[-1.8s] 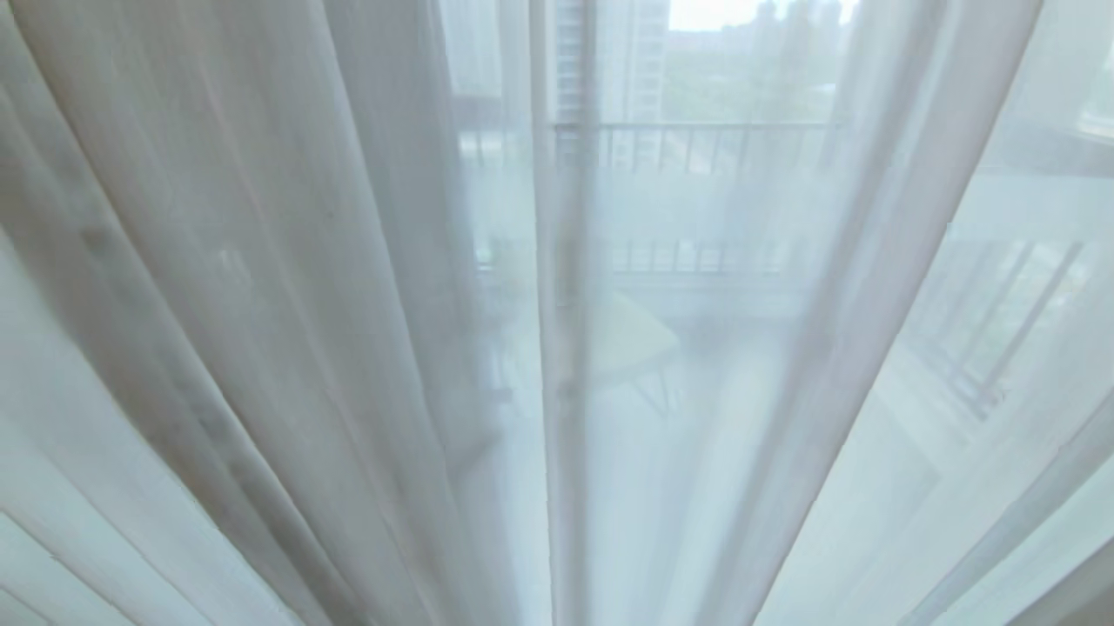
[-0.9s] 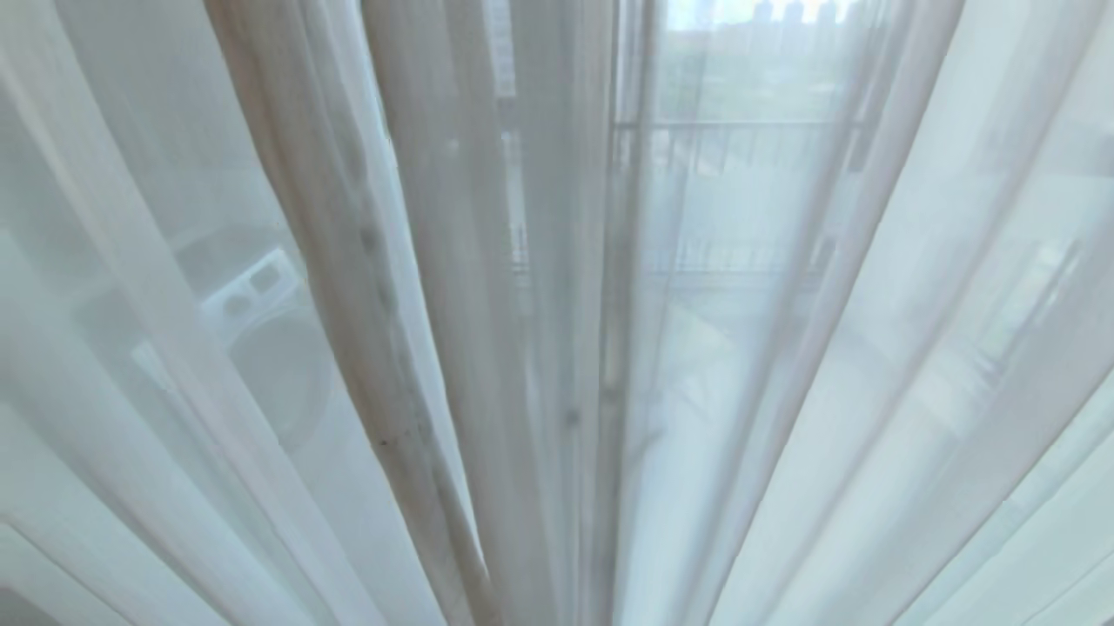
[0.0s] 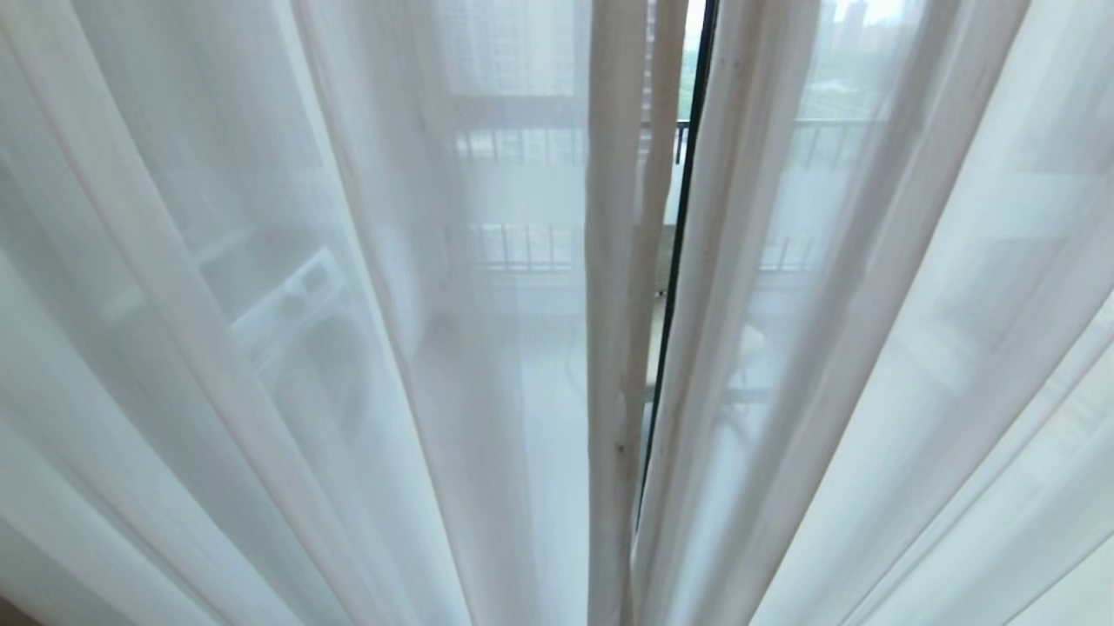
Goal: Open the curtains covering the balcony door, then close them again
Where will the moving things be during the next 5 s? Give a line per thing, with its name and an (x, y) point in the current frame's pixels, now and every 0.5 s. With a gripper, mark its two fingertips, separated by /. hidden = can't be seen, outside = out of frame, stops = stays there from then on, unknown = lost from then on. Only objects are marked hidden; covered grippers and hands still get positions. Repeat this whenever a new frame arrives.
brown blackout curtain: (12, 616) (32, 598) (63, 556) (81, 527) (101, 483) (118, 429) (135, 392) stops

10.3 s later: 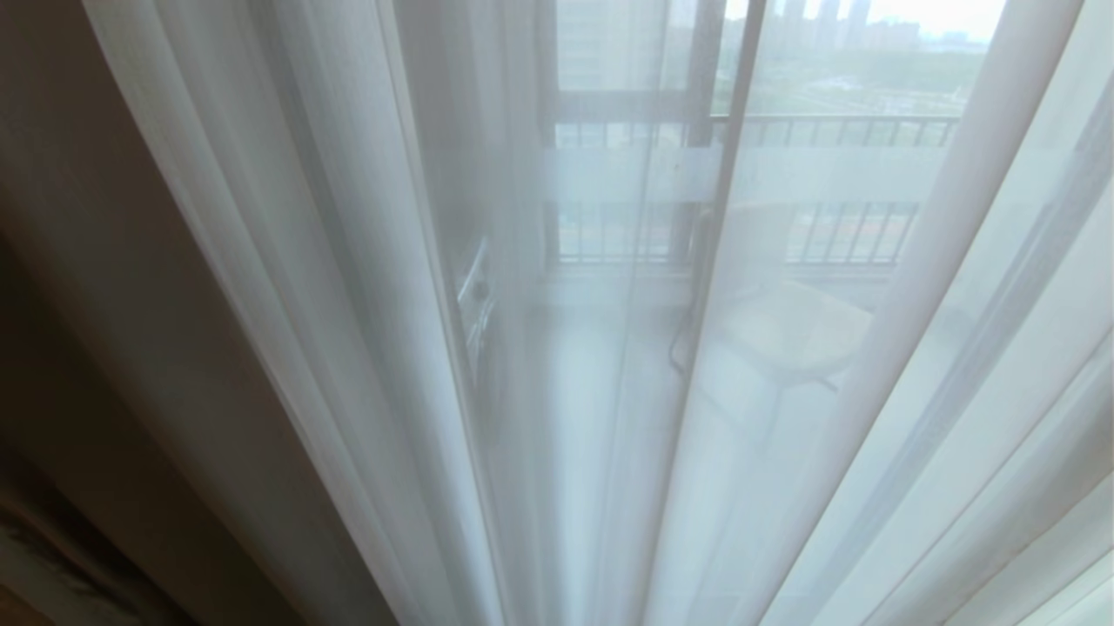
brown blackout curtain: (139, 386) (138, 393) (136, 399) (132, 435) (136, 424) (165, 374) (191, 351) (222, 340) (244, 336) (229, 335) (208, 340)
left gripper: outside outside outside outside (40, 68)/(33, 73) (162, 92)/(154, 97) (252, 92)/(244, 99) (351, 115)/(343, 120) (428, 141)/(418, 144) (416, 145)/(406, 147) (374, 138)/(364, 141)

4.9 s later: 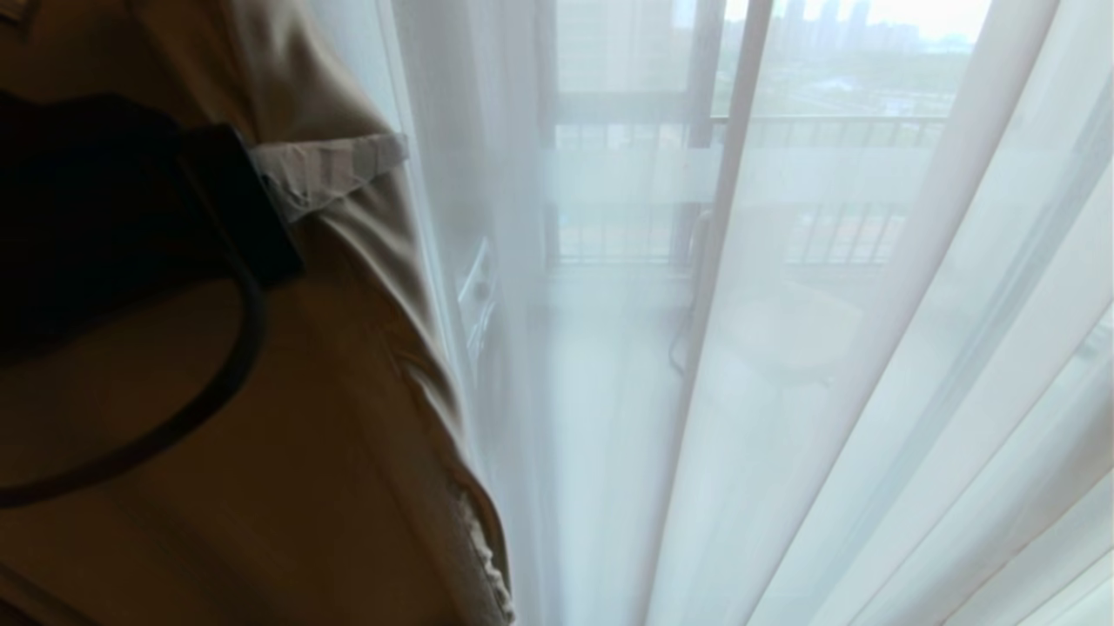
brown blackout curtain: (216, 334) (157, 379) (130, 416) (140, 381) (158, 357) (199, 339) (313, 312) (407, 302) (482, 300) (529, 303) (544, 307)
left gripper: (406, 148)/(395, 150) (171, 76)/(160, 83) (58, 48)/(49, 57) (38, 66)/(12, 60) outside outside outside outside outside outside outside

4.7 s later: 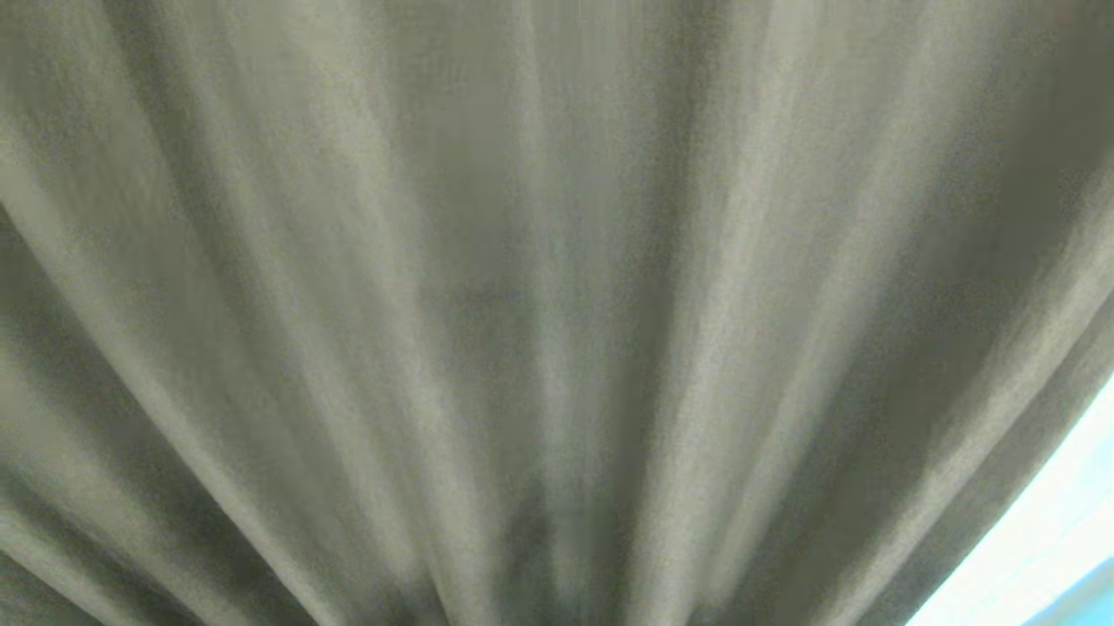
brown blackout curtain: (540, 304) (548, 309) (555, 312) (557, 313) (557, 313) (557, 313) (555, 312) (546, 310) (519, 307) (482, 303) (445, 298)
brown blackout curtain: hidden hidden hidden hidden hidden hidden hidden (1081, 595) (1058, 541) (1024, 461) (989, 381)

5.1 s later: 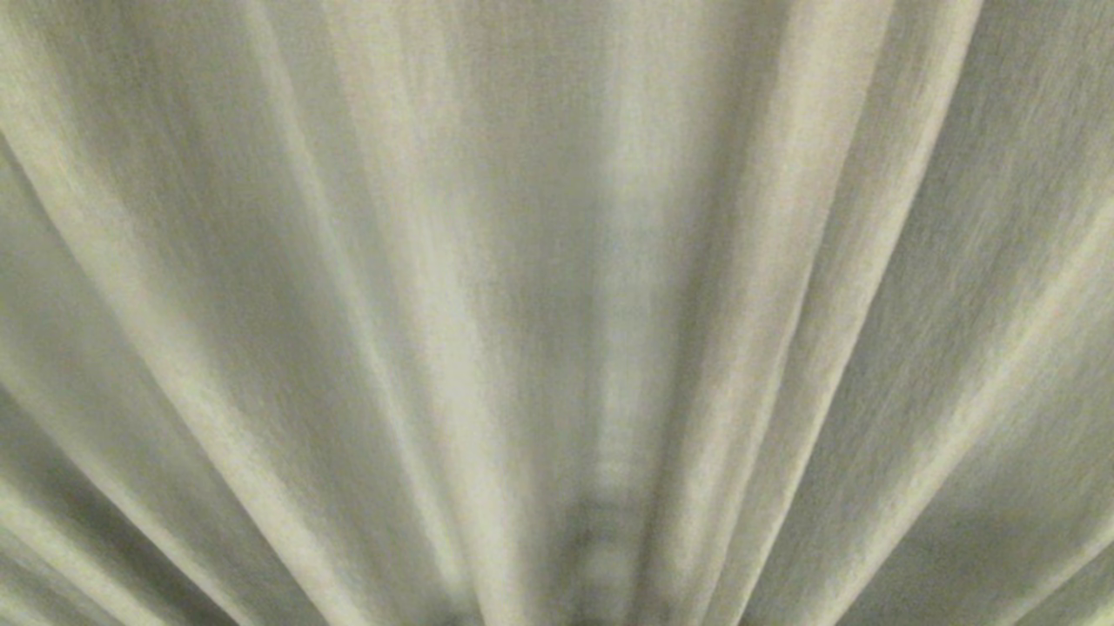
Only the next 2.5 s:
brown blackout curtain: (435, 297) (360, 305) (349, 306) stops
brown blackout curtain: (980, 360) (913, 328) (903, 323) stops

